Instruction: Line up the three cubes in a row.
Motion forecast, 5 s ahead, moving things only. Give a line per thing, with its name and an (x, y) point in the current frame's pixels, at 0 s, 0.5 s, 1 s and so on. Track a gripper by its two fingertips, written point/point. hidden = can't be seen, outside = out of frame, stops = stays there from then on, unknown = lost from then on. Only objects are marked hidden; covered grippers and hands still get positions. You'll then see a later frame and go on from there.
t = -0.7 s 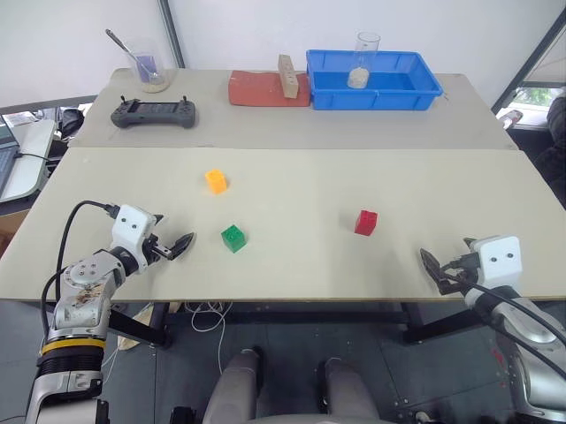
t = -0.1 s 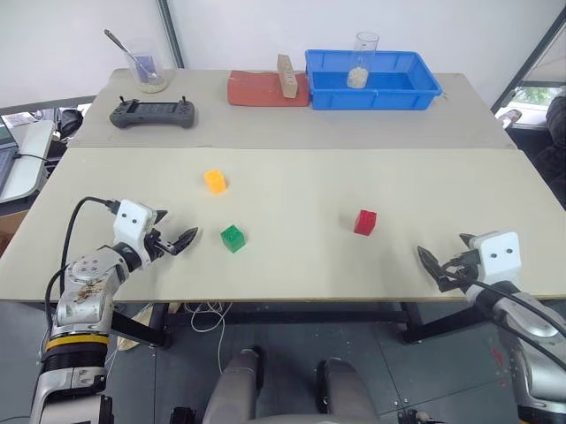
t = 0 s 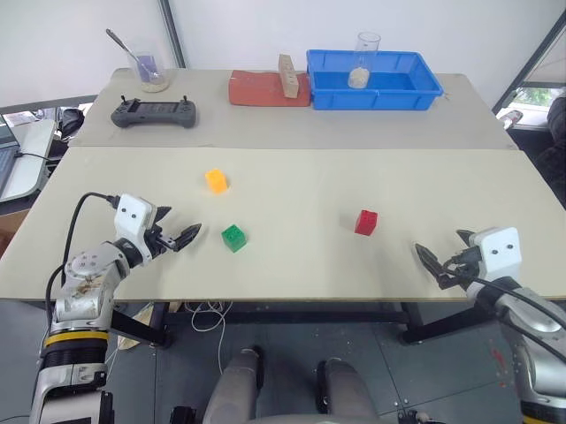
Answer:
red cube: (365, 223) (364, 222) (362, 221) (358, 222) (334, 232) (308, 250) (309, 252) stops
green cube: (233, 238) (231, 239) (228, 239) (227, 239) (227, 239) (227, 239) (227, 239) (227, 239) (231, 238) (250, 242) (276, 254)
left gripper: (172, 208)/(202, 223) (220, 205)/(240, 232) (268, 202)/(278, 240) (282, 201)/(288, 244) (265, 219)/(271, 263) (244, 246)/(250, 291) (219, 234)/(239, 267) (207, 226)/(234, 249) (222, 230)/(242, 248) (243, 239)/(255, 252) (270, 247)/(276, 264)
right gripper: (455, 231)/(415, 244) (420, 220)/(390, 239) (385, 210)/(366, 234) (362, 207)/(350, 230) (335, 220)/(328, 239) (304, 236)/(304, 258) (305, 228)/(308, 262) (305, 220)/(306, 264) (310, 218)/(305, 264) (327, 217)/(319, 261) (340, 217)/(330, 260)

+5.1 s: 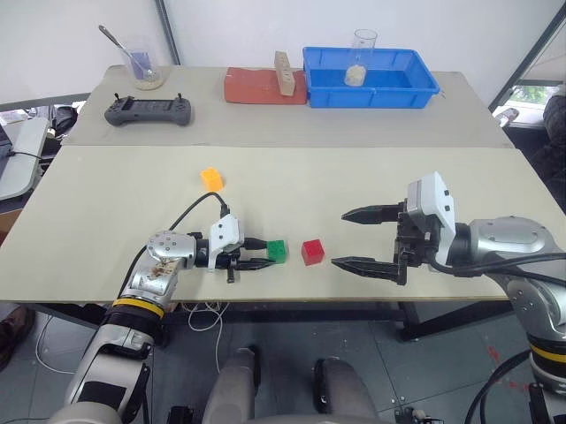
yellow cube: (212, 180) (212, 180) (212, 180) (216, 178) (216, 177) (219, 173) (227, 209) (235, 246) (225, 245) stops
left gripper: (270, 245)/(276, 261) (266, 239)/(273, 274) (203, 190)/(234, 206) (204, 179)/(233, 182) (207, 176)/(231, 177) (212, 172)/(233, 171) (224, 204)/(241, 213) (235, 235)/(250, 255) (222, 234)/(242, 248) (220, 237)/(243, 250) (219, 241)/(247, 259)
right gripper: (341, 217)/(331, 261) (341, 213)/(330, 256) (327, 194)/(311, 237) (331, 189)/(313, 230) (336, 191)/(317, 231) (341, 192)/(321, 231) (341, 193)/(322, 232) (341, 193)/(324, 233) (338, 195)/(321, 234) (335, 197)/(318, 236) (337, 201)/(321, 239)

